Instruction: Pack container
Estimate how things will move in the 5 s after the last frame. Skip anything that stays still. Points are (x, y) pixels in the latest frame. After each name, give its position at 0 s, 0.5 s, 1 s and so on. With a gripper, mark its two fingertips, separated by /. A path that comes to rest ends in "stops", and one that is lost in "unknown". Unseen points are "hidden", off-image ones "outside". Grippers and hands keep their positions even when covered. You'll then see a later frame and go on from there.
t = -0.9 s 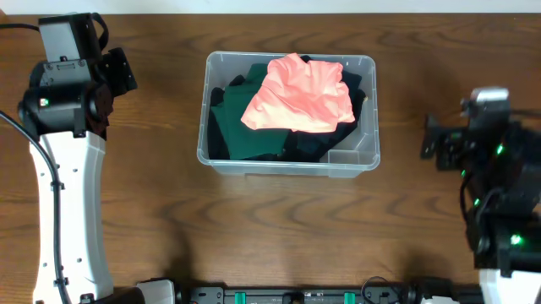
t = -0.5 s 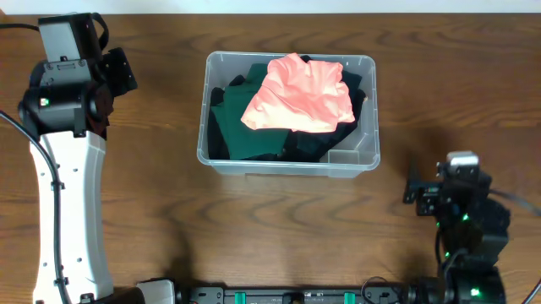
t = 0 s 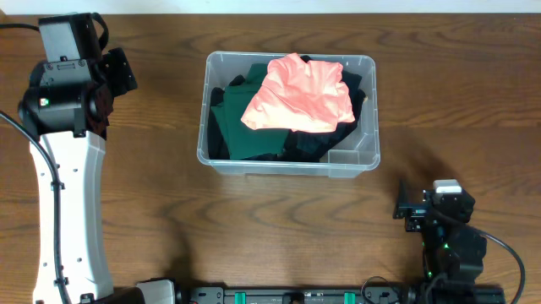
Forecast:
robot's left gripper: (58, 83)/(111, 67) (58, 83)/(111, 67) (58, 83)/(111, 67) (59, 83)/(113, 67) (64, 120)/(122, 104) (113, 172)/(162, 164) (149, 190)/(191, 188) (154, 190)/(196, 190) stops

